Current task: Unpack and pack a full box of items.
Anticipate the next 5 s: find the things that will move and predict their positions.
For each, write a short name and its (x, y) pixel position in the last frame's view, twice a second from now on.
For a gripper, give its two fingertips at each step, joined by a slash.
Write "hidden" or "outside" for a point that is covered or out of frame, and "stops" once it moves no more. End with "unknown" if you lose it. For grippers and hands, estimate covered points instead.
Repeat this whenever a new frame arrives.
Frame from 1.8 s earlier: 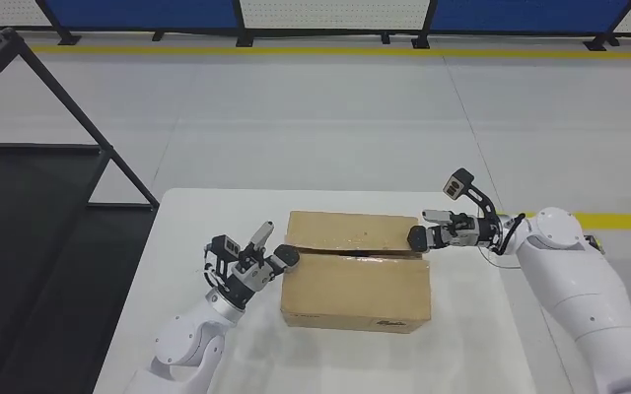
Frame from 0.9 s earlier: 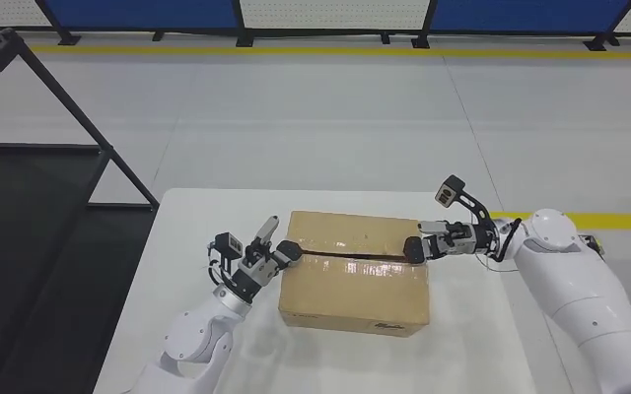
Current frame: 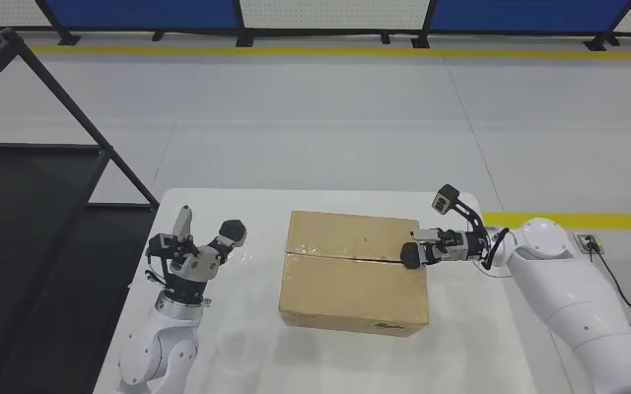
left gripper: (187, 207)/(236, 229) (176, 210)/(227, 230) (168, 212)/(220, 230) (170, 218)/(219, 237) (179, 251)/(218, 270) (216, 267)/(234, 291) (254, 261)/(259, 291) (266, 249)/(272, 285) (266, 236)/(277, 274) (250, 224)/(270, 259) (231, 217)/(257, 247)

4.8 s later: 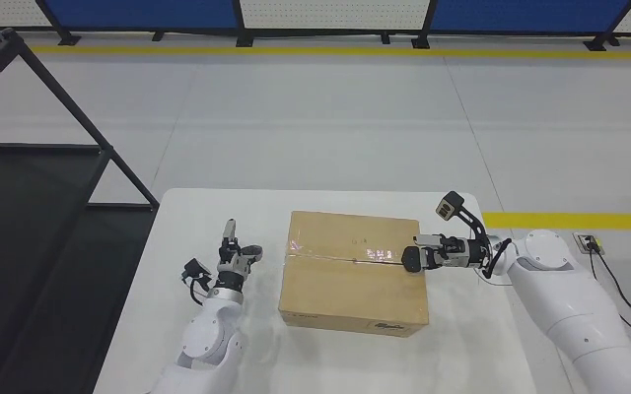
clear tape strip: (251, 256) (251, 252) (251, 248) (249, 244) (246, 240) (245, 235) (248, 228) (259, 221) (280, 221) (298, 225) (314, 232)
left gripper: (233, 220)/(257, 250) (229, 213)/(257, 242) (226, 206)/(256, 235) (205, 204)/(241, 228) (172, 205)/(217, 223) (168, 198)/(217, 214) (179, 190)/(228, 206) (213, 186)/(255, 204) (255, 188)/(285, 207) (299, 192)/(319, 213) (334, 197)/(345, 218)

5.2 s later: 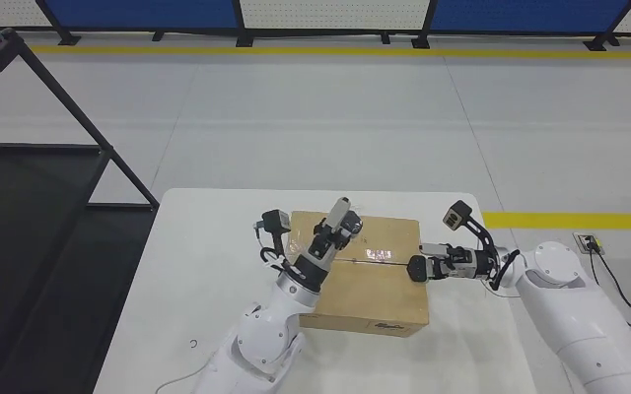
clear tape strip: (319, 235) (331, 247) (339, 256) stops
left gripper: (346, 199)/(355, 221) (385, 219)/(375, 231) (403, 229)/(386, 236) (321, 225)/(326, 232) (242, 238)/(262, 253) (234, 237)/(255, 264) (250, 225)/(265, 260) (279, 218)/(284, 256) (295, 218)/(296, 256) stops
right gripper: (420, 248)/(413, 269) (419, 248)/(412, 269) (420, 248)/(413, 268) (425, 245)/(418, 266) (426, 245)/(420, 265) (424, 246)/(420, 266) (423, 246)/(419, 266) (422, 249)/(418, 268) (423, 255)/(420, 265) (415, 263)/(423, 260) (401, 270)/(424, 256)

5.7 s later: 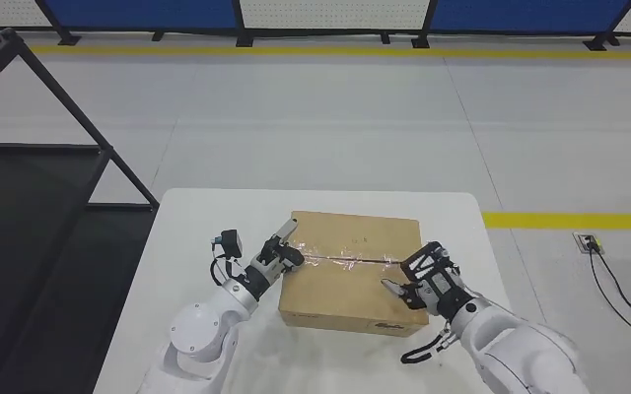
right gripper: (382, 281)/(426, 250) (378, 275)/(425, 241) (387, 269)/(436, 239) (401, 260)/(457, 239) (392, 256)/(445, 244) (380, 263)/(412, 249) (372, 264)/(392, 252) (367, 260)/(379, 253) (368, 257)/(374, 254) (395, 257)/(402, 254) (415, 260)/(422, 258)

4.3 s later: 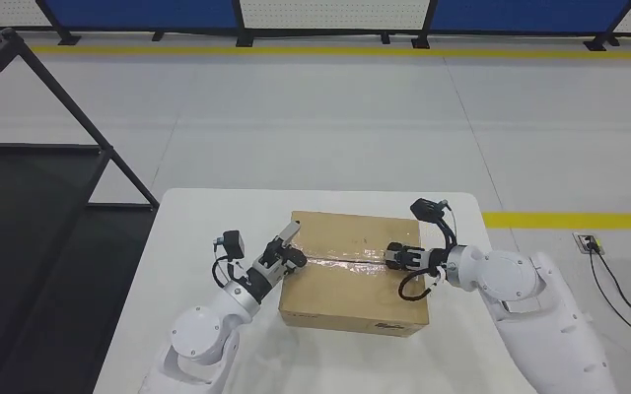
left gripper: (299, 223)/(300, 259) (300, 220)/(301, 257) (301, 219)/(302, 256) (301, 218)/(302, 255) (238, 210)/(255, 243) (209, 212)/(232, 243) (199, 215)/(224, 245) (194, 217)/(220, 246) (188, 220)/(217, 248) (190, 219)/(218, 247) (197, 217)/(223, 246)
right gripper: (385, 256)/(391, 253) (410, 258)/(417, 256) (422, 262)/(430, 260) (430, 257)/(438, 256) (402, 254)/(411, 251) (357, 253)/(365, 250) (328, 254)/(337, 249) (312, 255)/(321, 247) (296, 256)/(306, 245) (304, 257)/(315, 245) (328, 260)/(340, 247)

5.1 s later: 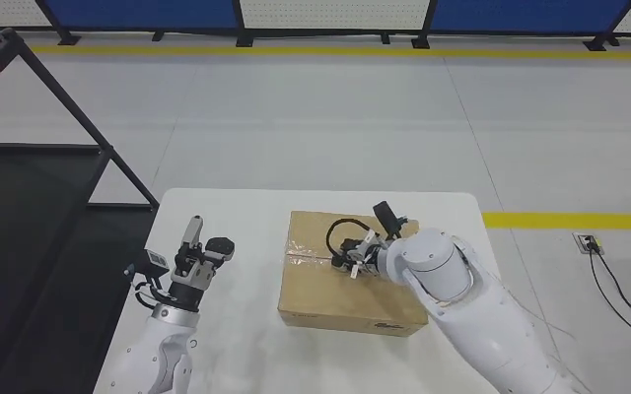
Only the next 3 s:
brown cardboard box: (353, 273) (361, 273) (369, 273) (373, 273) (374, 273) (371, 274) (363, 271)
clear tape strip: (342, 262) (350, 262) (358, 262) (361, 262) (363, 262) (361, 261) (354, 259)
left gripper: (198, 217)/(224, 245) (202, 214)/(227, 243) (206, 211)/(230, 240) (214, 209)/(235, 238) (219, 207)/(238, 238) stops
right gripper: (332, 260)/(345, 247) (358, 262)/(373, 250) (383, 263)/(401, 253) (407, 263)/(425, 257) (430, 265)/(443, 264) (439, 267)/(449, 267) (442, 260)/(451, 262)

